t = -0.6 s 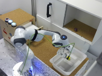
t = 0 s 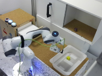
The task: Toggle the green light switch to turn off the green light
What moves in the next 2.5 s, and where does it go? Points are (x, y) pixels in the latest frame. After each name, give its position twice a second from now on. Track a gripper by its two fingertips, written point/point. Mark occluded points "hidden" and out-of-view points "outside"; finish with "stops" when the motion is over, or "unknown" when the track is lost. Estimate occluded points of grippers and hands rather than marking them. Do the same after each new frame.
gripper: (59, 44)/(53, 42) (47, 33)/(40, 33) (31, 26)/(25, 28) (20, 23)/(15, 26) (18, 20)/(13, 23) (16, 19)/(12, 21)

